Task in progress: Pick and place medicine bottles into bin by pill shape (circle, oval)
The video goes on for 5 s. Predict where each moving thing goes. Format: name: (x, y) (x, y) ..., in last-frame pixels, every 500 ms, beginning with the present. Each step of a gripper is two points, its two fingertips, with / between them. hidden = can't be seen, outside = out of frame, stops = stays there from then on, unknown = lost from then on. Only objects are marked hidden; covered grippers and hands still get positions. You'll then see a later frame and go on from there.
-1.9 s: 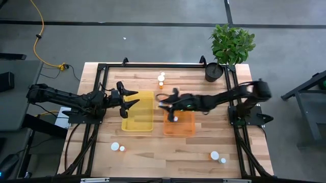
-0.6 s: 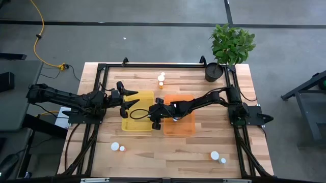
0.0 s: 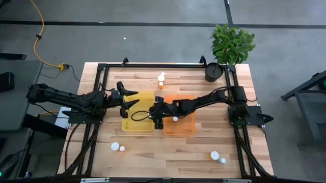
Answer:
robot's left gripper: (138, 93)/(140, 100) (139, 93)/(140, 100) (139, 94)/(140, 101) (139, 94)/(140, 101) (140, 101)/(139, 110) (138, 123)/(133, 135) (132, 143)/(128, 156) (125, 144)/(123, 156) (124, 144)/(122, 155) (126, 144)/(123, 154) (124, 144)/(122, 152)
robot's right gripper: (149, 118)/(149, 111) (166, 107)/(168, 100) (180, 102)/(182, 94) stops

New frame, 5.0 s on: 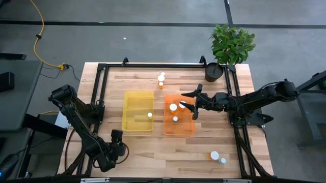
small white-capped amber bottle: hidden hidden hidden hidden hidden (134, 135) hidden hidden hidden (147, 121) (147, 121)
robot's left gripper: (124, 144)/(122, 152) (123, 145)/(122, 153) (124, 144)/(123, 151) (124, 145)/(123, 150) (124, 146)/(123, 149) (138, 128)/(137, 132) (146, 118)/(145, 122) (147, 119)/(146, 123) (148, 118)/(146, 124) (140, 118)/(139, 126) (121, 138)/(120, 146)

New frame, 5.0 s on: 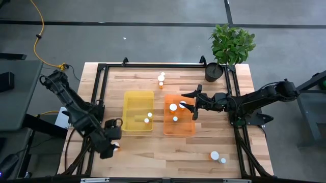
large white-capped amber bottle: (116, 147) (116, 147) (116, 147) (116, 147) (116, 147) hidden hidden hidden (132, 138) (146, 122) (168, 108)
robot's left gripper: (120, 139)/(119, 147) (122, 140)/(120, 148) (120, 137)/(117, 150) (115, 137)/(114, 150) (116, 139)/(115, 153) (118, 142)/(116, 155) (118, 142)/(117, 151) (118, 142)/(116, 150) (121, 142)/(119, 149) (150, 120)/(148, 127) (170, 114)/(167, 119)

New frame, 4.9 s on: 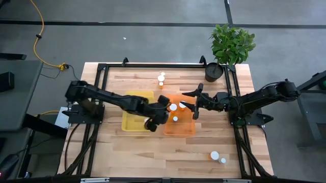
large white-capped amber bottle: (168, 108) hidden hidden hidden hidden hidden (169, 117) stops
robot's left gripper: (169, 113)/(166, 119) (170, 111)/(167, 117) (171, 112)/(168, 117) (171, 110)/(167, 117) (165, 105)/(162, 113) (147, 97)/(148, 106) (137, 93)/(138, 102) stops
robot's right gripper: (180, 101)/(182, 94) (180, 101)/(182, 94) (180, 101)/(182, 94) (180, 101)/(182, 94) (180, 102)/(182, 94) (180, 102)/(182, 94) (180, 102)/(182, 94) (179, 105)/(180, 97) (195, 127)/(197, 121) (209, 144)/(213, 139) (213, 155)/(217, 149)

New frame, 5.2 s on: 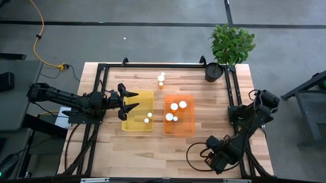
large white-capped amber bottle: hidden (214, 156) hidden hidden hidden (193, 151) (174, 129) hidden hidden hidden hidden
robot's right gripper: (213, 155)/(218, 150) (212, 156)/(218, 149) (211, 158)/(218, 151) (211, 159)/(218, 152) (212, 157)/(217, 153) (194, 155)/(196, 147) (184, 122)/(186, 115) (183, 118)/(183, 112) (186, 118)/(187, 111) (183, 120)/(184, 113) (182, 119)/(184, 113)

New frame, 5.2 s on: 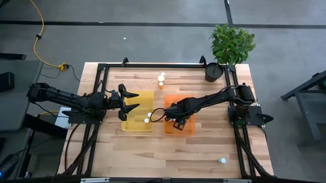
robot's right gripper: (181, 119)/(184, 113) (181, 121)/(184, 113) (188, 114)/(192, 105) (188, 111)/(193, 103) (186, 109)/(189, 100) (186, 118)/(187, 108) (209, 147)/(215, 139) (218, 162)/(226, 155) (220, 163)/(227, 156) (222, 162)/(227, 157) (225, 161)/(227, 158)

